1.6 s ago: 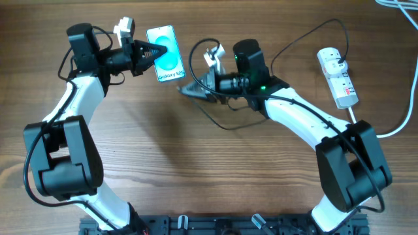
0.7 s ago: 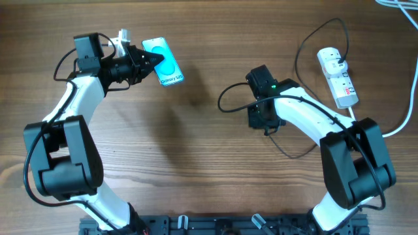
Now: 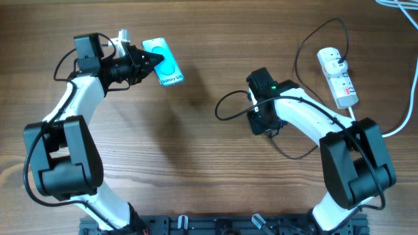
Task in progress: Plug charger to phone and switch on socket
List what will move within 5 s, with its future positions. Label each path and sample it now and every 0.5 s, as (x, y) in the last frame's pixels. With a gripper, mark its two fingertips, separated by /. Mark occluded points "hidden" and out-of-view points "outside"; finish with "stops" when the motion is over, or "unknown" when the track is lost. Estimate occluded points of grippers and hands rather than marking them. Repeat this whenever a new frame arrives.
turquoise-screen smartphone: (163, 61) (164, 62) (164, 62) (170, 57) (180, 49) (185, 45) (185, 45) (184, 44) (185, 45) (185, 47) (190, 47)
black charger cable: (306, 88) (299, 89) (293, 90) (285, 88) (274, 83) (269, 81) stops
robot's left gripper: (162, 59)/(162, 58) (162, 59)/(162, 58) (162, 59)/(162, 58) (168, 59)/(168, 58) (182, 40)/(182, 40) (185, 41)/(185, 41) (185, 42)/(185, 42) (185, 41)/(185, 41) (186, 42)/(186, 42) (187, 44)/(187, 44) (191, 44)/(191, 44)
robot's right gripper: (256, 129)/(266, 126) (260, 129)/(261, 129) (249, 126)/(250, 126) (202, 111)/(202, 111) (192, 97)/(192, 97) (191, 91)/(191, 91) (191, 90)/(191, 90) (191, 89)/(191, 89) (191, 89)/(191, 89) (190, 90)/(190, 90) (195, 89)/(195, 89)

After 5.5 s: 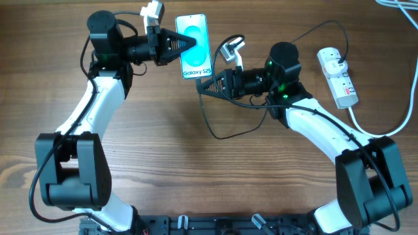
turquoise-screen smartphone: (194, 46) (200, 55) (199, 55) (194, 51) stops
robot's left gripper: (195, 43)/(195, 43) (203, 54)/(203, 54) (199, 51)/(199, 51) (196, 48)/(196, 48) (189, 46)/(189, 46) (189, 46)/(189, 46) (190, 46)/(190, 45) (192, 47)/(192, 46) stops
robot's right gripper: (199, 88)/(199, 88) (207, 79)/(207, 83) (199, 96)/(198, 96) (196, 91)/(196, 92) (195, 86)/(195, 87) stops

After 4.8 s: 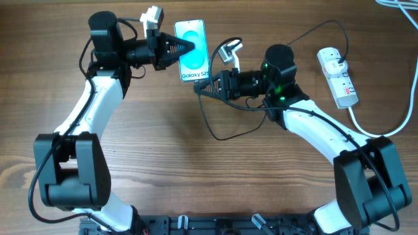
turquoise-screen smartphone: (192, 51) (193, 52) (199, 59) (206, 66) (206, 66) (207, 68) (226, 76) (252, 86) (257, 97) (255, 102) (250, 104)
black charger cable: (272, 82) (272, 82) (274, 86) (275, 89) (276, 89) (276, 89) (284, 91) (297, 93) (301, 97) stops
robot's left gripper: (193, 48)/(193, 47) (194, 49)/(194, 48) (202, 58)/(202, 57) (207, 63)/(207, 63) (207, 62)/(207, 62) (207, 62)/(208, 54) (184, 76)/(195, 56) (160, 86)/(178, 65) (153, 87)/(173, 67) stops
robot's right gripper: (196, 88)/(196, 88) (196, 86)/(196, 87) (197, 77)/(201, 82) (197, 82)/(202, 82) (199, 82)/(199, 82) (199, 82)/(199, 83) (217, 87)/(217, 87) (246, 99)/(246, 99) (253, 111)/(253, 111) (252, 114)/(255, 115) (250, 114)/(257, 115)

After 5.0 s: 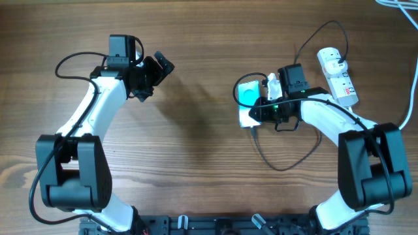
robot's right gripper: (250, 114)/(257, 115) (249, 113)/(257, 114) (266, 78)/(293, 84) (324, 83)/(353, 96) (358, 84)/(384, 103) (351, 77)/(374, 94) (354, 69)/(375, 87) (353, 75)/(375, 92) (353, 77)/(379, 92) (351, 74)/(376, 89) (350, 74)/(375, 88)

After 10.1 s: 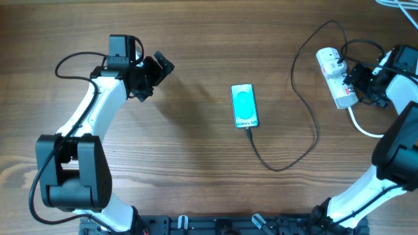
robot's left gripper: (153, 87)/(173, 67) (153, 87)/(173, 67) (153, 87)/(173, 67) (153, 87)/(173, 67) (153, 88)/(173, 68) (158, 70)/(185, 64) (140, 74)/(171, 75) (133, 116)/(162, 114) (132, 138)/(160, 135) (132, 144)/(160, 142) (124, 131)/(154, 130)
robot's right gripper: (349, 79)/(373, 94) (360, 61)/(386, 77) stops

